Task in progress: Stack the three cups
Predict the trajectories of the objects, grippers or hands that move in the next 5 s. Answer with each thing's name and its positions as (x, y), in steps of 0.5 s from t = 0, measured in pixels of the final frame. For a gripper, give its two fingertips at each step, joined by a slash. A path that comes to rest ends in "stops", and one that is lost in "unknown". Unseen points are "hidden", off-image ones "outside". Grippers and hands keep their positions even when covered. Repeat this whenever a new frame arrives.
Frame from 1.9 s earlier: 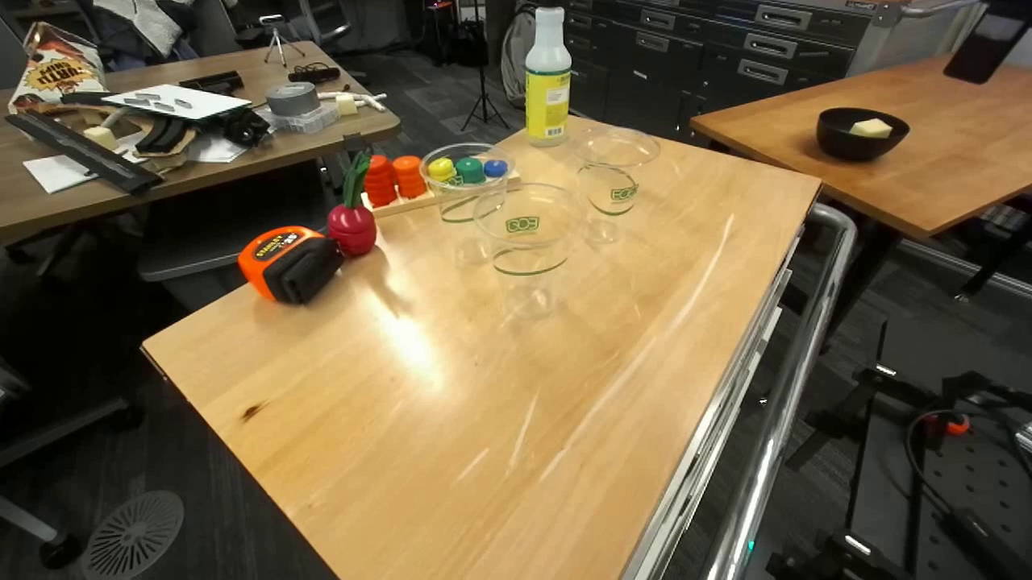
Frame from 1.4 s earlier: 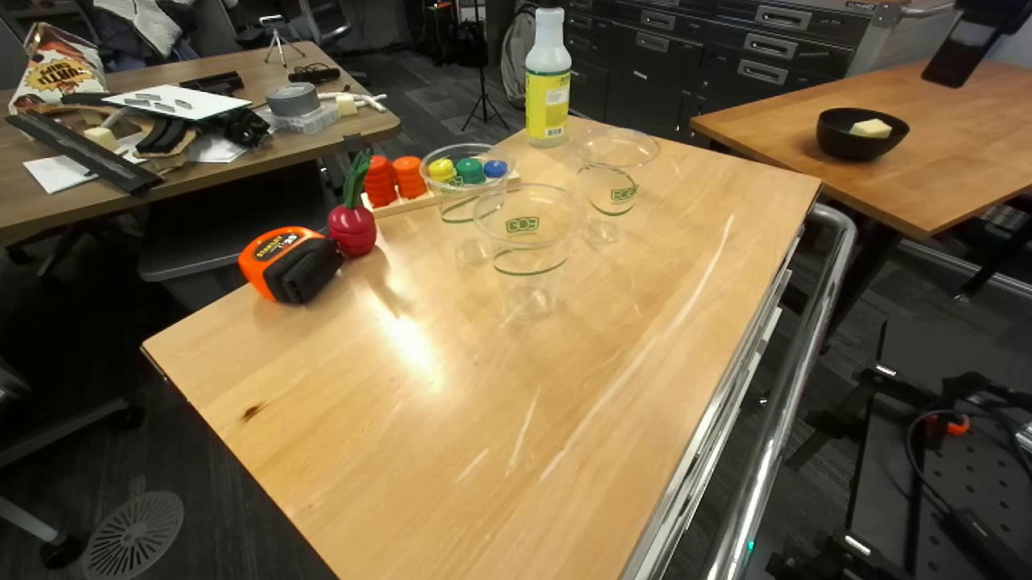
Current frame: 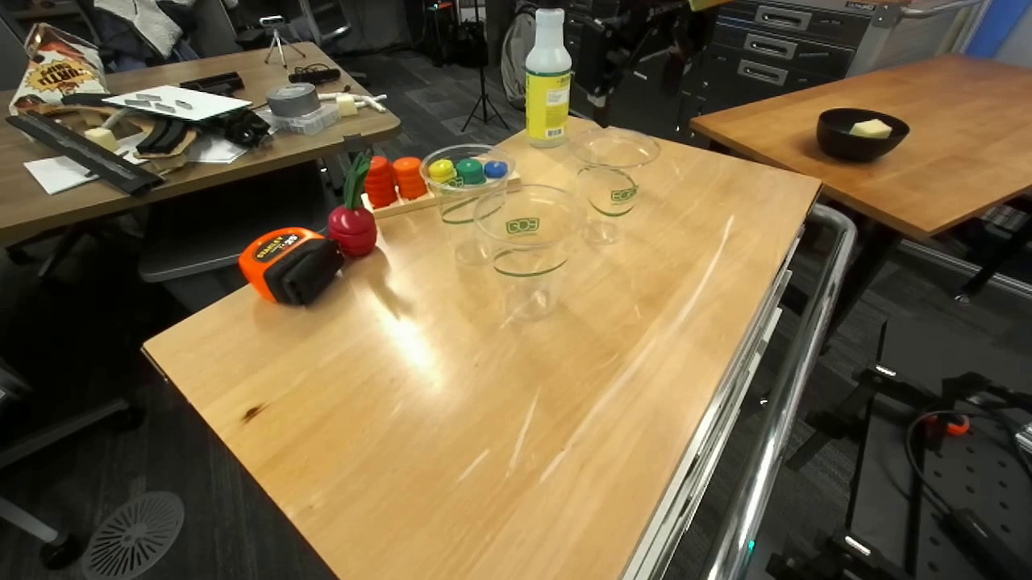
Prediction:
clear plastic cup with green logo: (611, 187) (612, 186) (602, 182) (609, 174) (587, 116) (547, 44) (537, 106) (533, 153) (531, 195) (529, 237) (529, 245)
gripper: (663, 98)/(603, 125) (656, 143)/(604, 163) (630, 163)/(612, 169) (640, 156)/(637, 156) (608, 77)/(606, 76) outside (567, 81)/(564, 80) (562, 147)/(559, 147) (575, 155)/(542, 155) (615, 140)/(558, 157) (614, 159)/(559, 187)

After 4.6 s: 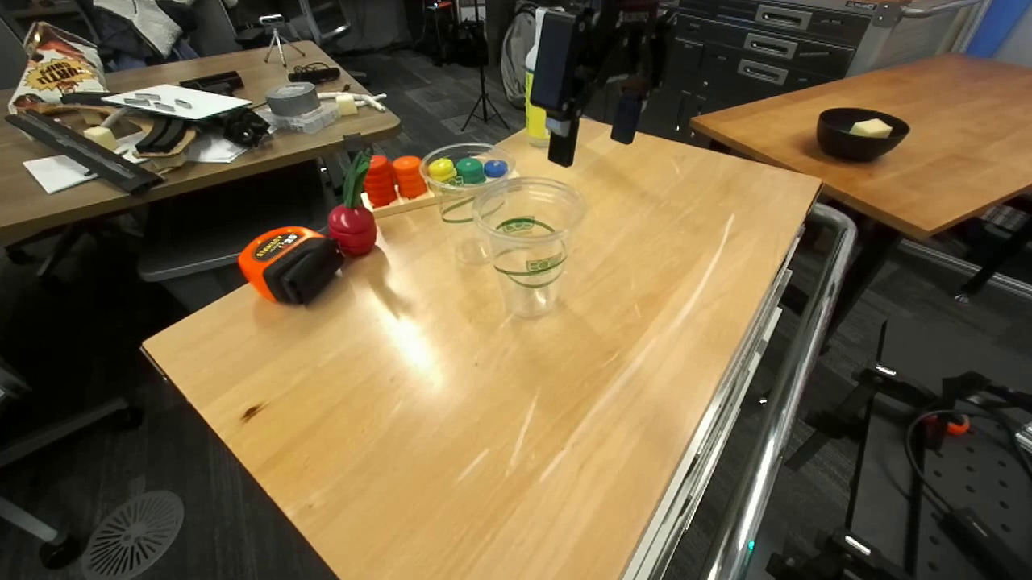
clear plastic cup with green logo: (529, 245) (529, 245) (531, 243) (531, 236) (533, 229) (556, 183) (530, 96) (468, 62) (433, 82) (430, 93) (447, 126)
clear plastic cup with green logo: (527, 251) (527, 251) (529, 249) (531, 242) (534, 237) (556, 192) (531, 106) (470, 72) (434, 91) (432, 101) (448, 134)
gripper: (619, 144)/(564, 166) (613, 161)/(558, 190) (596, 193)/(551, 220) (557, 204)/(542, 212) (559, 209)/(555, 211) (603, 168)/(598, 169) (569, 59)/(564, 60) (509, 31)/(504, 31) (464, 61)/(459, 61) (466, 67)/(461, 67) (484, 103)/(479, 104)

